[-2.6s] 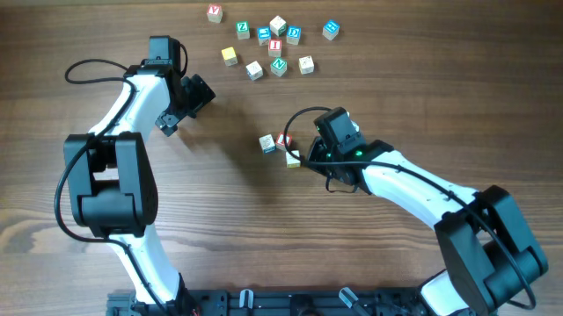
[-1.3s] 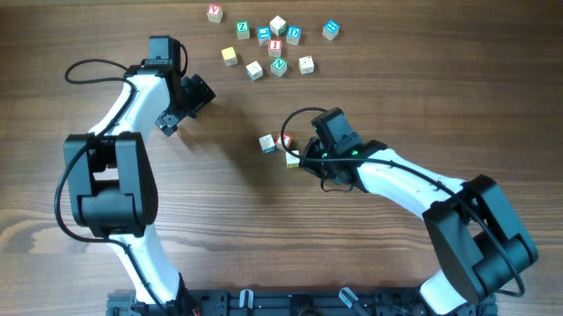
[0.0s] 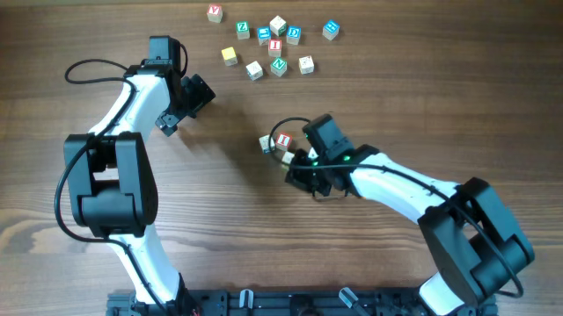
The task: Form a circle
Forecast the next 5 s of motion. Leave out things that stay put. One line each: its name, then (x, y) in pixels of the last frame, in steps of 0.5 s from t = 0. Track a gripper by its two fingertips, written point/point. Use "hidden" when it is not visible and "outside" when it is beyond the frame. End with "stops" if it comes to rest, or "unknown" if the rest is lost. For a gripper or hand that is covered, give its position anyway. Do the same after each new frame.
robot's right gripper: (289, 179)/(289, 179) (289, 168)/(289, 168) (284, 100)/(284, 100) (290, 51)/(301, 51) (262, 105)/(282, 102) (286, 67)/(318, 63) (291, 43)/(320, 38) (298, 65)/(323, 61) (303, 63)/(317, 61) (294, 37)/(321, 32) (294, 73)/(317, 68)

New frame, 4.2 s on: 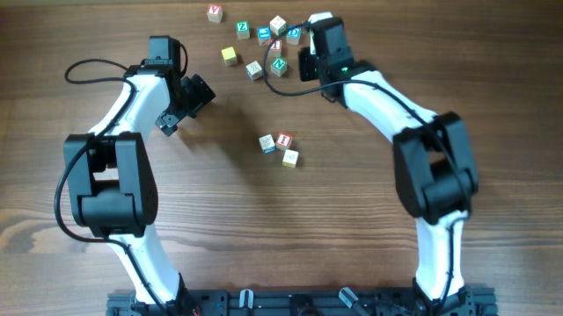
cream picture block: hidden (308, 66) hidden hidden hidden (253, 134) hidden hidden hidden (253, 173) (253, 173)
robot's right gripper: (305, 53)/(316, 51) (291, 47)/(319, 41) (297, 68)/(317, 64) (302, 62)/(314, 59) (302, 56)/(312, 54) (264, 111)/(272, 109) (241, 163)/(252, 159) (248, 163)/(259, 162) (247, 165)/(262, 164) (244, 148)/(263, 146) (357, 78)/(399, 92)

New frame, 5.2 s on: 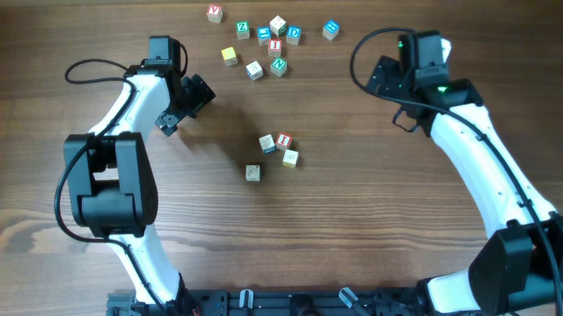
robot's left gripper: (177, 125)/(206, 101) (177, 125)/(206, 101) (177, 125)/(206, 100) (181, 116)/(204, 99) (153, 99)/(178, 86) (185, 138)/(205, 130) (205, 146)/(222, 143) (236, 167)/(261, 170) (242, 174)/(265, 177) (258, 177)/(275, 180) (269, 171)/(280, 174)

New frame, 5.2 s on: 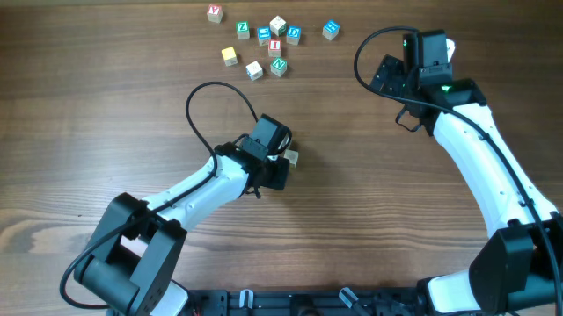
robot's left gripper: (269, 171)/(280, 173) (266, 170)/(281, 172) (269, 168)/(280, 170) (268, 168)/(281, 170) (267, 166)/(281, 168) (259, 157)/(277, 159) (244, 122)/(244, 122) (263, 164)/(263, 164) (265, 164)/(265, 164) (266, 165)/(266, 165) (255, 160)/(255, 160)

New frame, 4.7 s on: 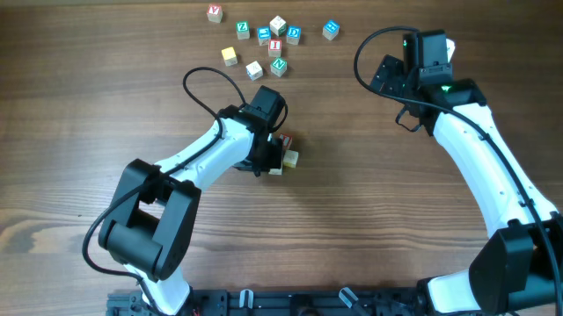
robot's left gripper: (265, 165)/(265, 165) (248, 148)/(248, 148) (251, 118)/(251, 118) (254, 122)/(254, 122) (259, 132)/(259, 132) (260, 135)/(260, 135) (232, 55)/(252, 51) (235, 60)/(260, 55) (242, 66)/(258, 61) (244, 69)/(255, 66) (243, 72)/(255, 69)

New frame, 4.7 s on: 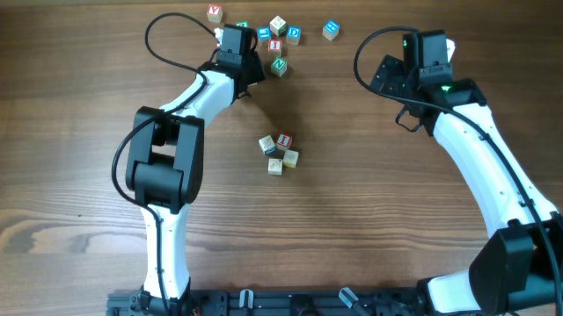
white block with red side: (252, 77) hidden hidden hidden (226, 140) (229, 158) (231, 166) (230, 168) (230, 168) (232, 167) (235, 165)
robot's left gripper: (243, 70)/(255, 66) (241, 77)/(255, 73) (242, 80)/(253, 77) (229, 88)/(239, 87) (217, 139)/(228, 138) (227, 157)/(237, 155) (224, 159)/(240, 155) (219, 149)/(232, 146) (206, 168)/(206, 168) (223, 173)/(223, 173) (227, 171)/(227, 171)

